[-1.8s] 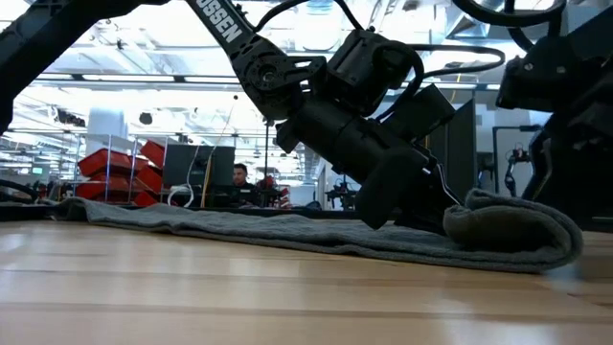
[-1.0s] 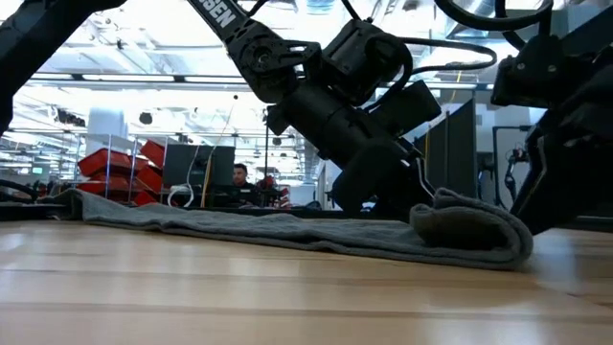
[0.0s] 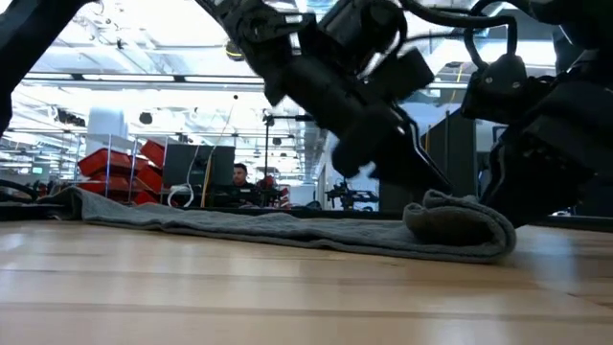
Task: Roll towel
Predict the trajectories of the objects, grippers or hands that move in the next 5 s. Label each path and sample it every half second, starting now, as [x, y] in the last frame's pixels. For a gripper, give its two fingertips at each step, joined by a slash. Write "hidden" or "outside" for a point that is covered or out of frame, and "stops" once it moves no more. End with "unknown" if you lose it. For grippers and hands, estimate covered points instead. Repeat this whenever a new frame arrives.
gray towel: [316, 229] [311, 229] [305, 228] [299, 228] [292, 227] [280, 225] [269, 223] [263, 223] stops
left gripper: [446, 199]/[453, 194] [435, 208]/[443, 202] [423, 217]/[433, 211] [412, 219]/[424, 214] [404, 211]/[416, 206] [374, 166]/[384, 163] [350, 179]/[362, 177] [336, 214]/[347, 211] [337, 230]/[347, 227] [355, 226]/[366, 220] [370, 208]/[383, 200]
right gripper: [488, 224]/[477, 209] [479, 219]/[468, 205] [469, 214]/[459, 202] [461, 211]/[451, 199] [456, 210]/[446, 197] [434, 209]/[426, 200] [411, 212]/[405, 204] [395, 219]/[389, 210] [389, 221]/[383, 213] stops

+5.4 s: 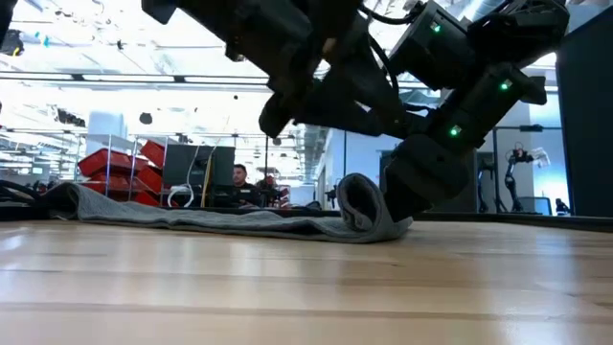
left gripper: [393, 136]/[406, 135] [365, 169]/[380, 166] [337, 202]/[353, 197] [314, 229]/[332, 222] [314, 229]/[332, 222] [314, 230]/[332, 223] [314, 230]/[332, 223] [281, 216]/[298, 214] [267, 213]/[284, 213] [284, 228]/[300, 224] [301, 242]/[316, 236]
right gripper: [389, 221]/[383, 213] [386, 213]/[381, 206] [384, 205]/[379, 200] [388, 192]/[383, 188] [385, 200]/[380, 197] [381, 209]/[376, 206] [367, 191]/[362, 188] [384, 206]/[375, 202] [387, 216]/[376, 210] [367, 216]/[359, 209] [347, 217]/[341, 207]

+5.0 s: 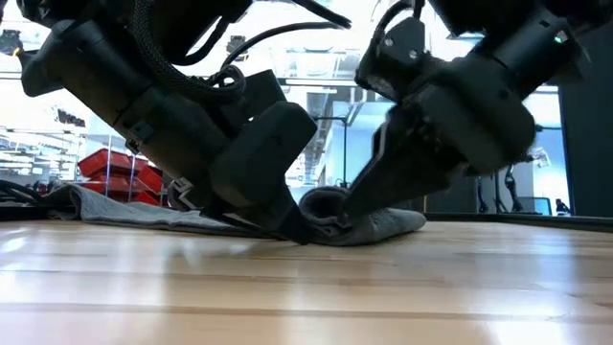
left gripper: [301, 242]/[316, 236] [293, 243]/[315, 236] [286, 243]/[314, 237] [305, 234]/[329, 226] [335, 223]/[349, 214] [334, 228]/[352, 221] [332, 234]/[355, 228] [333, 237]/[360, 232] [337, 237]/[369, 231] stops
right gripper: [347, 217]/[341, 207] [353, 213]/[346, 203] [359, 209]/[351, 200] [356, 206]/[347, 197] [348, 204]/[339, 196] [347, 206]/[337, 197] [346, 208]/[336, 199] [345, 208]/[336, 198] [344, 199]/[336, 188] [347, 179]/[340, 170] [366, 220]/[355, 208]

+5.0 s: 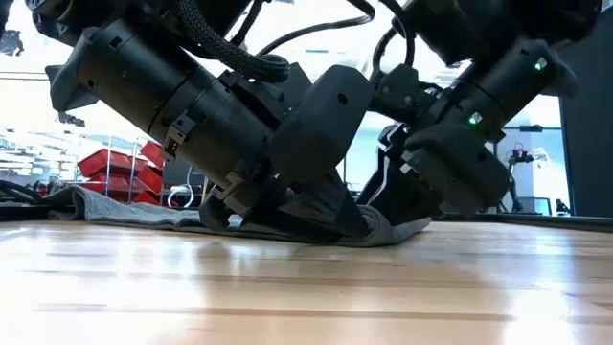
left gripper: [337, 237]/[369, 231] [341, 237]/[370, 230] [345, 237]/[371, 230] [343, 237]/[371, 231] [332, 222]/[359, 217] [317, 214]/[345, 211] [311, 228]/[341, 227] [307, 228]/[335, 229] [308, 228]/[335, 229] [308, 219]/[335, 219] [318, 171]/[341, 167]
right gripper: [366, 220]/[355, 208] [358, 212]/[348, 200] [353, 206]/[343, 194] [358, 211]/[344, 198] [357, 215]/[343, 201] [352, 218]/[339, 203] [356, 208]/[347, 191] [365, 204]/[360, 192] [366, 216]/[358, 212] [365, 205]/[358, 202] [374, 186]/[368, 183]

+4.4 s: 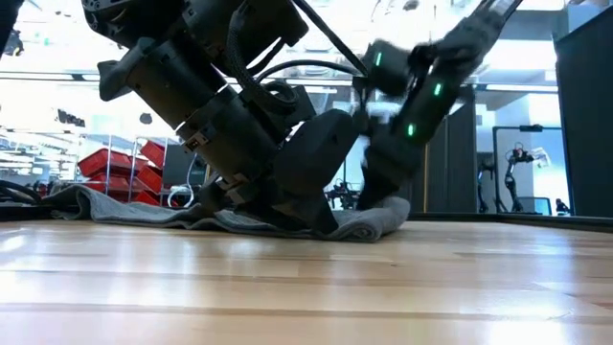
gray towel: [258, 221] [262, 222] [266, 222] stops
left gripper: [306, 228]/[334, 230] [316, 181]/[340, 177] [321, 158]/[341, 151] [311, 218]/[330, 216] [324, 222]/[338, 220] [324, 222]/[338, 220] [324, 222]/[338, 220] [323, 222]/[337, 220] [322, 221]/[334, 220] [327, 193]/[335, 188] [318, 204]/[330, 200]
right gripper: [363, 209]/[356, 206] [372, 190]/[366, 187] [380, 182]/[374, 178] [384, 211]/[377, 206] [397, 207]/[387, 204] [392, 195]/[383, 193] [402, 215]/[393, 212] [402, 208]/[393, 205] [397, 191]/[388, 189] [381, 167]/[374, 164] [400, 177]/[394, 174]

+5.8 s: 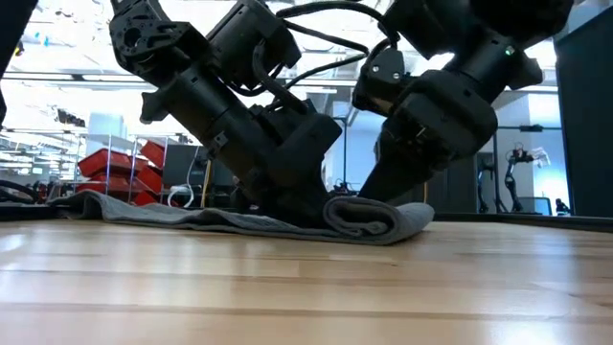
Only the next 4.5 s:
left gripper: [320, 228]/[335, 222] [319, 226]/[334, 221] [318, 216]/[332, 210] [308, 202]/[320, 196] [269, 231]/[281, 230] [265, 233]/[275, 231] stops
right gripper: [364, 205]/[356, 199] [348, 208]/[340, 202] [339, 193]/[332, 189] [325, 205]/[316, 201] [328, 224]/[317, 221] [345, 220]/[336, 217] [347, 213]/[338, 210] [349, 206]/[341, 203] [372, 211]/[361, 205] [344, 201]/[334, 197]

